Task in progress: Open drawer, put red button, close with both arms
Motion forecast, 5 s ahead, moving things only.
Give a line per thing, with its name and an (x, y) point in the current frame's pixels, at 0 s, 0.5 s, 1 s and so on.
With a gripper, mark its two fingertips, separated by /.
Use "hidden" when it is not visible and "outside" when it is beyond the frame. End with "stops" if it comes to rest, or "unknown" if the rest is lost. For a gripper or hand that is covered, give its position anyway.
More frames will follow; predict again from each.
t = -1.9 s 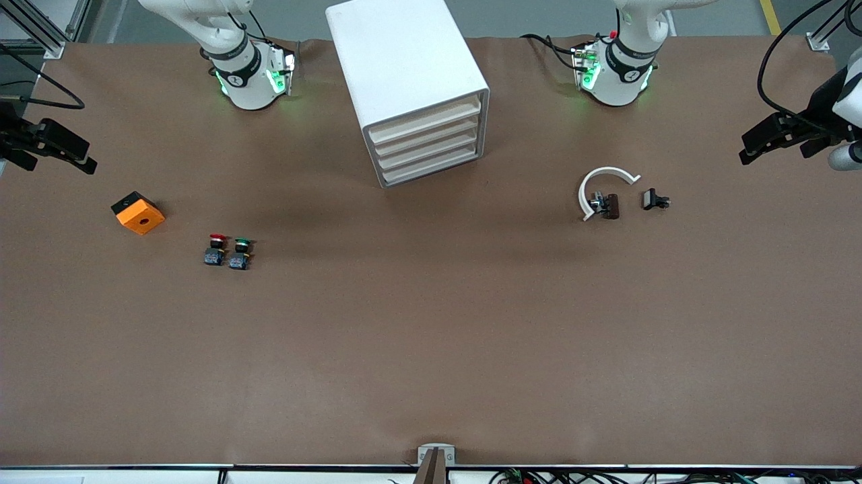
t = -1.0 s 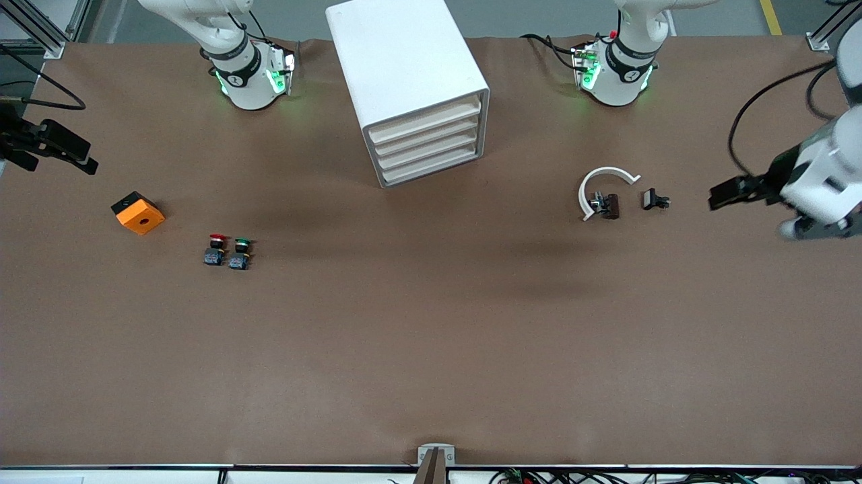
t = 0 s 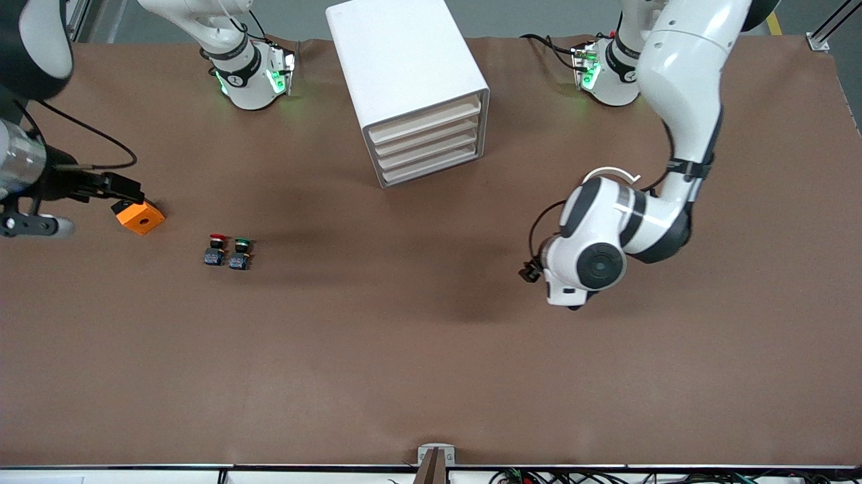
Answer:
red push button: (215, 250) (215, 250) (215, 250) (215, 250) (215, 250) (215, 250) (214, 250) (212, 249) (205, 249) (208, 215) (291, 174)
white drawer: (412, 93) (412, 93) (412, 93) (412, 93) (412, 93) (412, 94) (419, 110) (430, 137) (444, 172) stops
robot's left gripper: (528, 264)/(555, 237) (464, 235)/(477, 201) (451, 202)/(447, 170) (434, 173)/(432, 145) (428, 155)/(428, 136) (427, 138)/(427, 129) (427, 139)/(427, 135) (445, 178)/(445, 174) (460, 215)/(459, 210) (478, 250)/(477, 222) (550, 286)/(552, 247)
robot's right gripper: (90, 197)/(140, 199) (130, 234)/(173, 237) (159, 253)/(197, 255) (170, 260)/(205, 263) (183, 259)/(216, 262) (189, 255)/(222, 259) (198, 253)/(223, 255) (206, 254)/(220, 255) (198, 253)/(213, 255) (197, 220)/(215, 224) (279, 175)/(295, 186)

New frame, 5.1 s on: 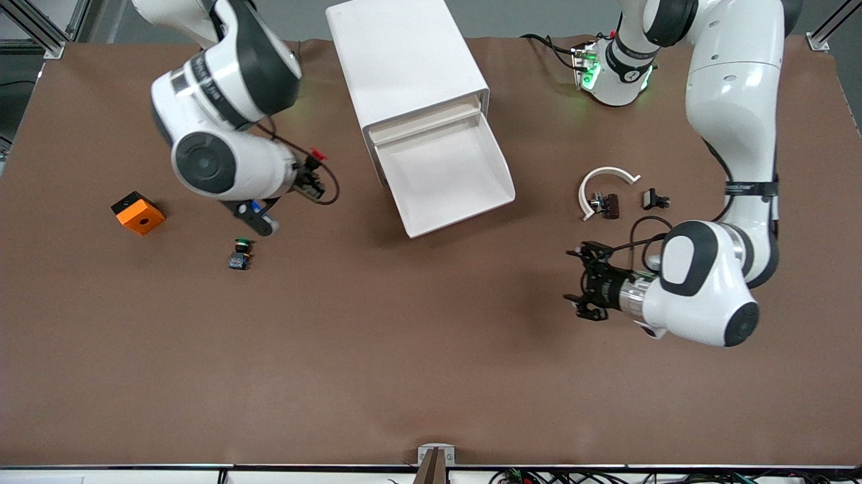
red push button: (308, 167) (401, 156) (431, 166) (442, 175) (449, 179) (451, 178) (449, 176) (441, 166) (435, 157) hidden hidden
white drawer: (444, 172) (444, 172) (444, 172) (444, 172) (444, 172) (444, 172) (443, 168) (438, 157) (432, 144) (422, 119) (412, 94)
robot's left gripper: (567, 295)/(569, 254) (603, 317)/(625, 283) (605, 314)/(642, 295) (578, 292)/(617, 280) (560, 272)/(601, 266) (539, 260)/(577, 257) (516, 244)/(554, 242) (482, 223)/(518, 218) (455, 192)/(490, 185) (436, 150)/(471, 143) (435, 147)/(469, 139)
robot's right gripper: (300, 166)/(315, 179) (391, 154)/(402, 169) (424, 165)/(432, 180) (435, 170)/(441, 185) (440, 175)/(447, 190) (442, 172)/(449, 189) (440, 164)/(455, 199) (414, 152)/(436, 188) (327, 154)/(362, 183) (204, 177)/(247, 189) (130, 190)/(177, 193)

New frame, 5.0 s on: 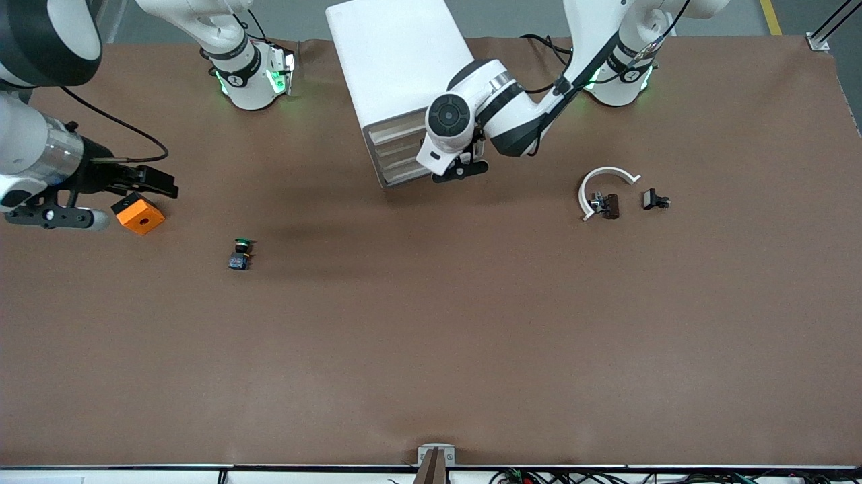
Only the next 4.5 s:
robot's left gripper: (435, 148)/(469, 140) (486, 222)/(520, 204) (581, 284)/(614, 259) (673, 290)/(715, 267) (726, 238)/(778, 223) (749, 175)/(806, 165) (723, 164)/(779, 156) (724, 162)/(781, 156) (729, 160)/(787, 156) (730, 161)/(788, 158)
robot's right gripper: (128, 190)/(175, 193) (88, 192)/(138, 192) (60, 183)/(113, 184) (31, 176)/(86, 179) stops

